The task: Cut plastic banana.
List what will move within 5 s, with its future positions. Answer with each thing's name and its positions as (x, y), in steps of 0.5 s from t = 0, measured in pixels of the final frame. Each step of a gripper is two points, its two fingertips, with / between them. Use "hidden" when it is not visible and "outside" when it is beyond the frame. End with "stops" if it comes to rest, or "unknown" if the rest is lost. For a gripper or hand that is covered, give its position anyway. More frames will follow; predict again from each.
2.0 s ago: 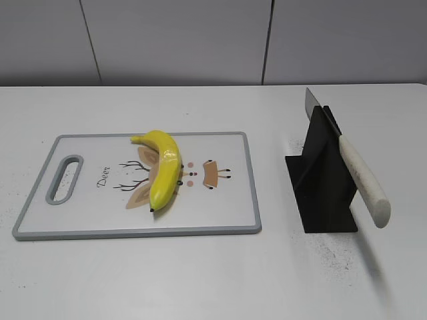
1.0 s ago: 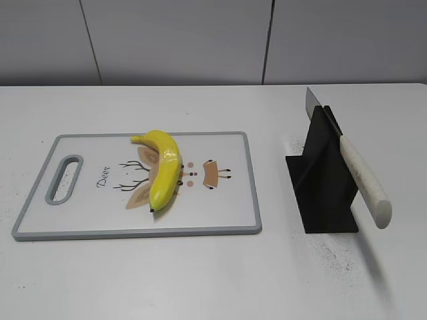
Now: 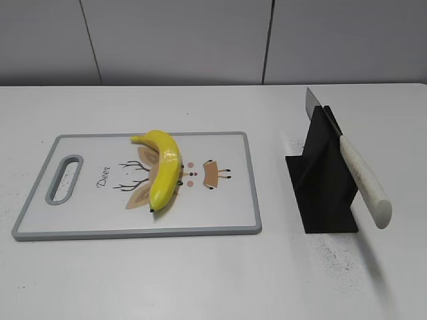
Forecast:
white-handled knife: (346, 152) (346, 152) (346, 152) (346, 152) (346, 152) (353, 132) (360, 73) (358, 31) hidden (252, 19) (204, 67)
robot's left gripper: outside outside outside outside outside outside outside outside outside outside (50, 8)/(65, 41)
robot's right gripper: outside outside (365, 178)/(414, 172) (347, 206)/(387, 200) (350, 204)/(364, 203) (359, 175)/(373, 175) (371, 97)/(386, 97) (384, 33)/(399, 32) outside (298, 28)/(302, 22) (260, 73)/(260, 66)

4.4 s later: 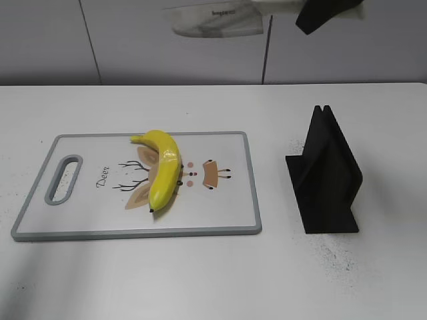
white-handled knife: (258, 13) (209, 61) (189, 82) (186, 93) (188, 122) (190, 133) (190, 115) (188, 83) (190, 80) (196, 78) (215, 69)
robot's left gripper: outside outside/(55, 30) (102, 81)/(103, 111) (112, 107)/(112, 108) (122, 129)/(122, 129) (134, 154)/(134, 155) (128, 127)/(128, 127) (116, 101)/(116, 101) (119, 83)/(125, 112) (124, 62)/(136, 92) outside/(116, 16)
robot's right gripper: (301, 25)/(307, 19) (263, 69)/(263, 62) (237, 91)/(236, 84) (233, 96)/(231, 89) (240, 116)/(239, 110) (252, 161)/(253, 154) (251, 118)/(251, 110) (248, 91)/(248, 82) (246, 90)/(247, 82) (250, 88)/(251, 81) (250, 81)/(254, 75)

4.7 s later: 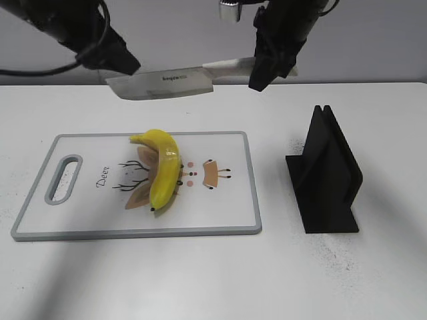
white-handled knife: (198, 78) (224, 63) (250, 49) (283, 44) (342, 78) (373, 114) (388, 119) (370, 124) (362, 126) (363, 114) (362, 108)
robot's left gripper: (123, 46)/(138, 75) outside/(81, 0) outside outside outside outside stops
robot's right gripper: (250, 88)/(251, 81) (252, 69)/(257, 64) (261, 34)/(270, 31) (306, 81)/(316, 77) (361, 127)/(374, 125) (392, 165)/(406, 165) (402, 171)/(417, 172) (381, 164)/(396, 164) (368, 170)/(382, 170) (369, 166)/(383, 166) (371, 143)/(385, 143)

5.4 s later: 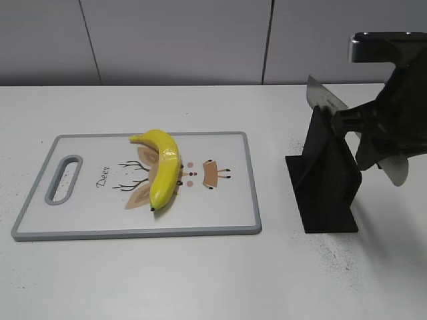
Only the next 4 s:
white-handled knife: (354, 128) (351, 142) (348, 147) (346, 153) stops
robot's right gripper: (361, 163)/(374, 163) (361, 182)/(374, 181) (333, 190)/(382, 188) (383, 128)/outside outside outside outside stops

